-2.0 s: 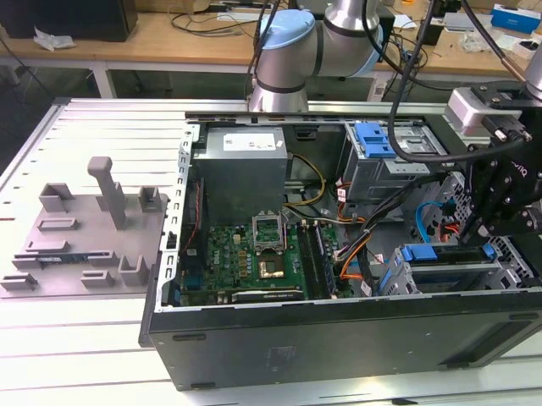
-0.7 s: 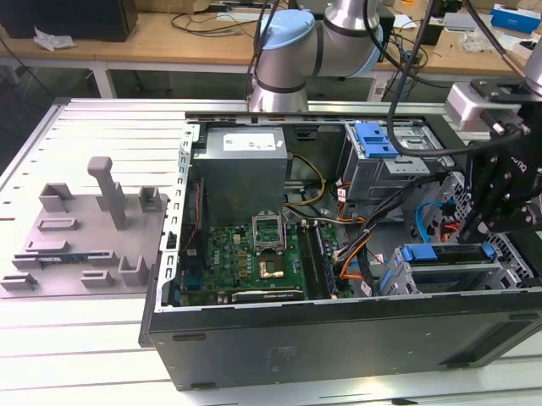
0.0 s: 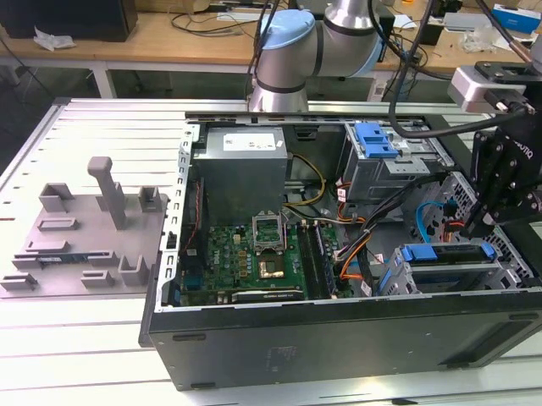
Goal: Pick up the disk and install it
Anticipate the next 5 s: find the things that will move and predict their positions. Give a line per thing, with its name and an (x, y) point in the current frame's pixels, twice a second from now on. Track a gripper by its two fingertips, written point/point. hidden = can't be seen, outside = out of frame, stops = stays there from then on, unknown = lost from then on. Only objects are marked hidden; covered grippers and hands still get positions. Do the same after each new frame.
gripper: (476, 228)/(479, 233) (475, 227)/(477, 231) (475, 227)/(477, 232) (475, 228)/(477, 233) (474, 230)/(477, 235) (474, 233)/(476, 238) (473, 235)/(476, 240) (472, 237)/(474, 242) stops

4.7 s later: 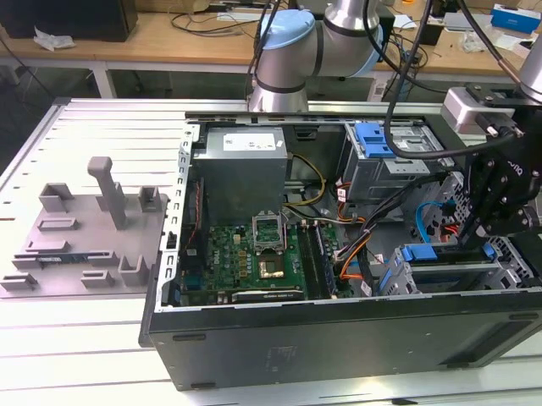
gripper: (469, 238)/(472, 243) (468, 238)/(470, 242) (468, 238)/(470, 243) (469, 237)/(471, 241) (470, 236)/(473, 240) (469, 239)/(472, 244) (467, 241)/(470, 246) (471, 234)/(475, 242) (474, 214)/(490, 239) (483, 195)/(506, 228) (483, 195)/(506, 228)

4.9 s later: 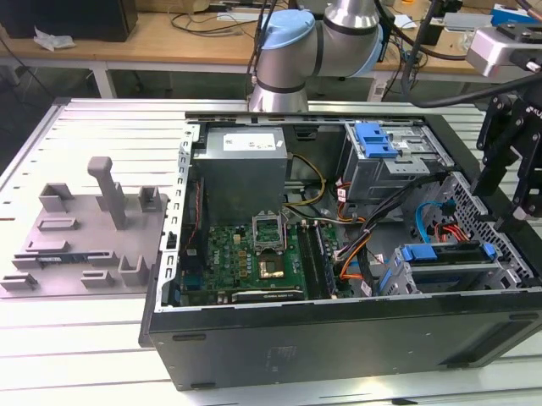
gripper: (483, 195)/(506, 228) (483, 195)/(506, 228) (483, 195)/(506, 228) (479, 192)/(503, 223) (465, 184)/(488, 211) (450, 186)/(465, 204) (448, 191)/(460, 204) (446, 197)/(455, 206) (444, 199)/(453, 207) stops

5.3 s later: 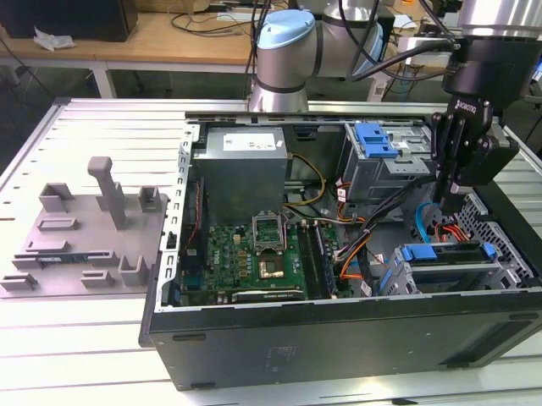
gripper: (442, 202)/(450, 210) (442, 204)/(450, 212) (445, 207)/(449, 211) (445, 207)/(448, 209) (447, 211)/(450, 213) (452, 212)/(454, 214) (449, 214)/(451, 217) (449, 219)/(451, 222) stops

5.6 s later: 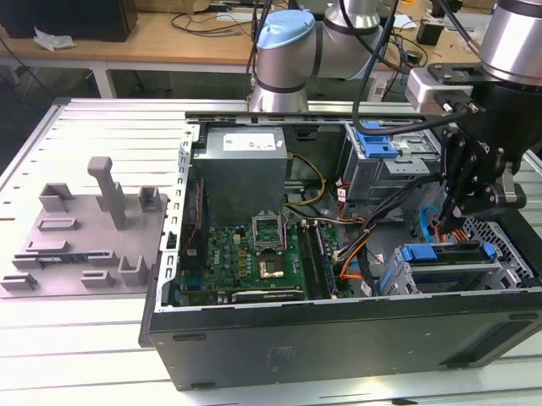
gripper: (449, 221)/(451, 225) (449, 221)/(451, 225) (452, 228)/(454, 232) (450, 227)/(453, 231) (451, 231)/(453, 235) (452, 234)/(454, 238) stops

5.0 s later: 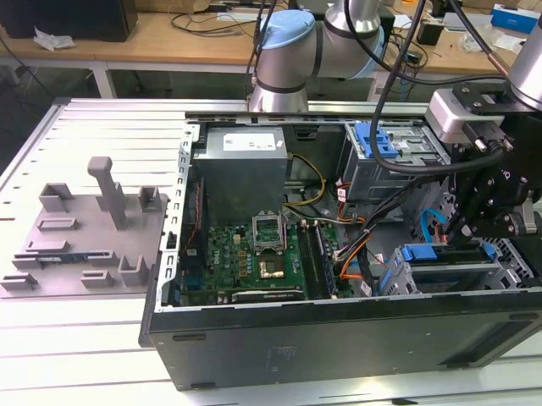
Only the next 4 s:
gripper: (454, 235)/(457, 239) (454, 235)/(456, 240) (454, 236)/(456, 241) (453, 237)/(455, 242) (453, 238)/(455, 242) (452, 240)/(454, 244) (450, 242)/(452, 246) (449, 236)/(454, 245) (455, 217)/(463, 231)

